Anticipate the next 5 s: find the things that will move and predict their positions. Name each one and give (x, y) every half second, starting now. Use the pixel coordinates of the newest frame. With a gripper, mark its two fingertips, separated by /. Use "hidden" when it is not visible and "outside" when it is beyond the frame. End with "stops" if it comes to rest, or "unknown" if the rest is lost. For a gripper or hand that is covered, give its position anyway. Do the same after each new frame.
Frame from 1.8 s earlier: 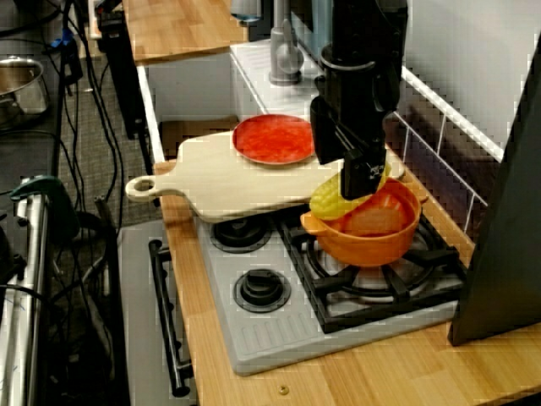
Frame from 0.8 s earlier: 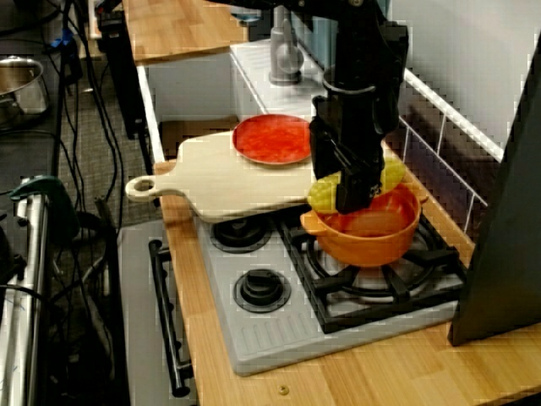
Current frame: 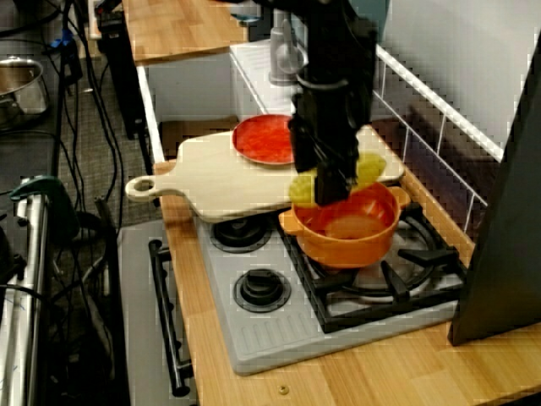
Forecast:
yellow toy corn cob: (337, 180) (318, 117) (296, 67) (248, 13) (240, 24) (246, 51) (253, 79) (257, 97) (260, 109) (263, 121) (265, 128)
black robot gripper: (332, 202)/(311, 173) (312, 138)/(289, 113) (287, 88)/(264, 66) (240, 24)/(222, 12) (233, 35)/(216, 23) (239, 67)/(222, 52) (245, 100)/(228, 81) (250, 115)/(233, 93) (254, 117)/(236, 95) (257, 119)/(240, 96) (272, 114)/(250, 91)

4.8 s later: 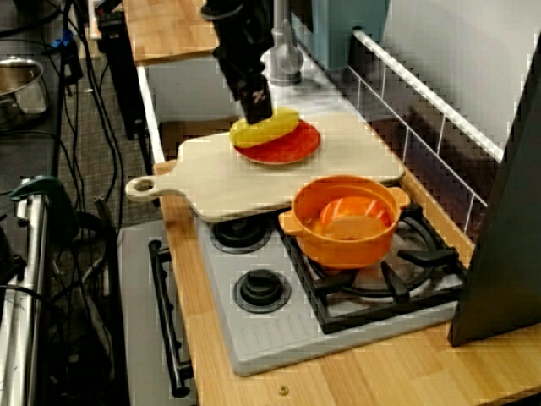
black robot gripper: (260, 120)/(242, 97) (291, 105)/(263, 81) (325, 120)/(291, 93) (359, 166)/(324, 137) (369, 174)/(336, 145) (374, 196)/(345, 164) (379, 217)/(353, 182) (379, 218)/(354, 183) (379, 220)/(355, 183) (381, 230)/(358, 192) (384, 248)/(362, 206)

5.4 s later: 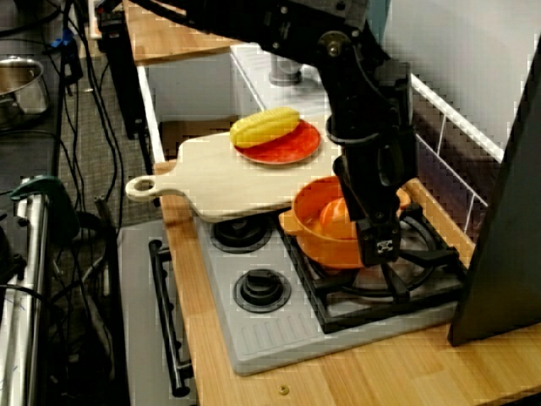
orange two-handled pot: (346, 221) (346, 221) (345, 218) (342, 210) (339, 192) (336, 175) (334, 155) (336, 142) (333, 129) (331, 118) (329, 108)
orange toy salmon piece: (353, 219) (353, 219) (352, 218) (350, 212) (347, 194) (344, 176) (341, 156) (343, 143) (340, 130) (338, 119) (336, 108)
black robot gripper: (381, 262)/(359, 219) (366, 280)/(347, 236) (360, 277)/(347, 243) (356, 260)/(351, 244) (354, 235)/(348, 220) (353, 215)/(346, 201) (353, 191)/(346, 178) (355, 177)/(347, 163) (352, 163)/(344, 149) (350, 151)/(342, 137) (348, 139)/(341, 126)

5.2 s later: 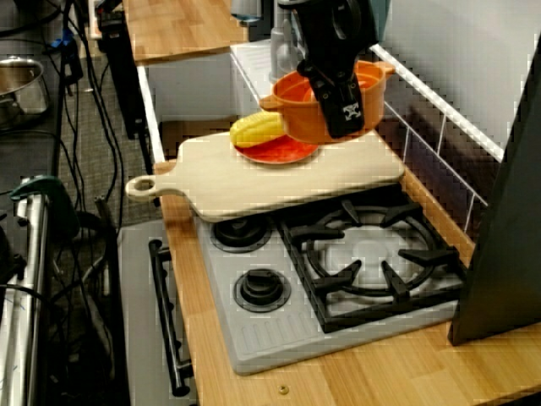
orange two-handled pot: (328, 103) (325, 96) (323, 90) (325, 83) (331, 91) (342, 124) (348, 157) (352, 190) (356, 212) stops
orange toy salmon piece: (335, 103) (332, 96) (330, 90) (331, 83) (338, 91) (349, 124) (355, 158) (359, 191) (362, 213) stops
black robot gripper: (347, 134)/(340, 121) (343, 127)/(336, 114) (341, 120)/(334, 107) (343, 112)/(335, 100) (349, 121)/(342, 109) (359, 159)/(351, 145) (362, 198)/(355, 183) (364, 237)/(358, 221) (365, 263)/(360, 247) (366, 271)/(360, 253) (366, 271)/(360, 253)

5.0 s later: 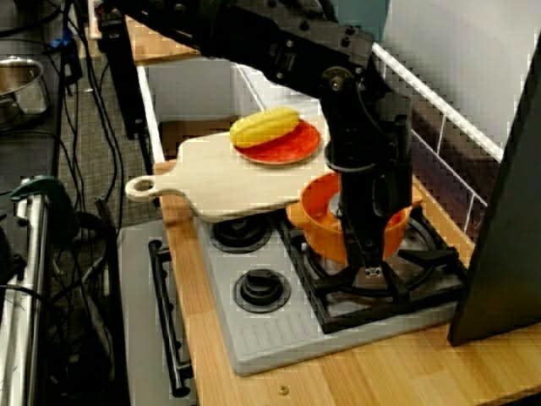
black robot gripper: (366, 271)/(360, 253) (370, 282)/(354, 239) (367, 272)/(350, 227) (363, 255)/(346, 214) (354, 233)/(337, 193) (344, 208)/(328, 170) (344, 208)/(328, 170) (347, 214)/(331, 176) (349, 224)/(332, 186) (349, 234)/(332, 196) (349, 237)/(334, 202)

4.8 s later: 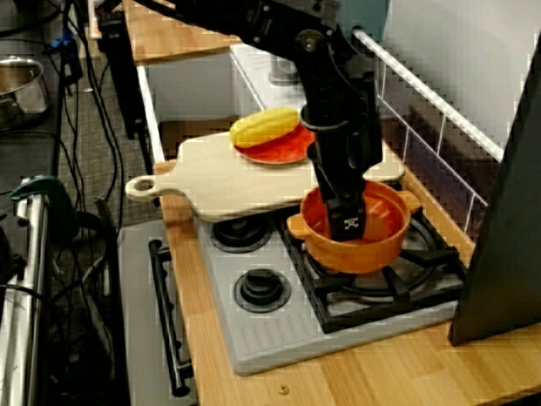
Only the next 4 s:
black robot gripper: (348, 239)/(333, 202) (349, 235)/(334, 201) (349, 230)/(336, 200) (350, 225)/(337, 199) (348, 227)/(334, 199) (345, 231)/(330, 200) (343, 235)/(326, 201) (341, 228)/(324, 193) (340, 213)/(323, 178)

